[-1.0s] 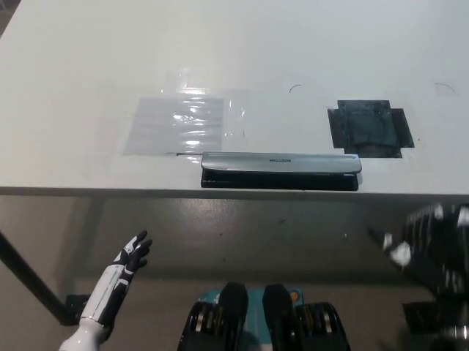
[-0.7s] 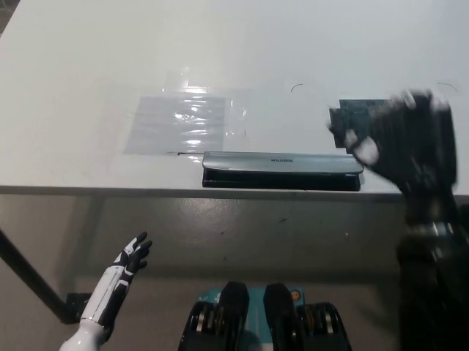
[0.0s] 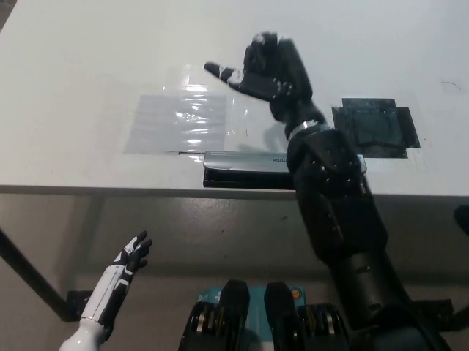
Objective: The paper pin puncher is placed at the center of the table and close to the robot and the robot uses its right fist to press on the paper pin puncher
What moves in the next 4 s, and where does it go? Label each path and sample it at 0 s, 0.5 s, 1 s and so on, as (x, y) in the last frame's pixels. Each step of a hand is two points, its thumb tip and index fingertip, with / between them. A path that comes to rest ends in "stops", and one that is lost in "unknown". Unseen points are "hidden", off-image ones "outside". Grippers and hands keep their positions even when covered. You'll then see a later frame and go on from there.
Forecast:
left robot hand: (150, 241)/(146, 233) (150, 237)/(146, 228) (150, 247)/(146, 238) (149, 260)/(145, 251) (150, 268)/(146, 258) (149, 274)/(145, 265) (147, 275)/(143, 266) (144, 267)/(140, 257) (144, 252)/(139, 243)
right robot hand: (206, 66)/(248, 53) (221, 120)/(238, 109) (228, 136)/(251, 135) (229, 137)/(255, 139) (255, 134)/(287, 139) (323, 168)/(360, 155) (379, 258)/(421, 206) (335, 331)/(379, 259) (325, 328)/(365, 257)

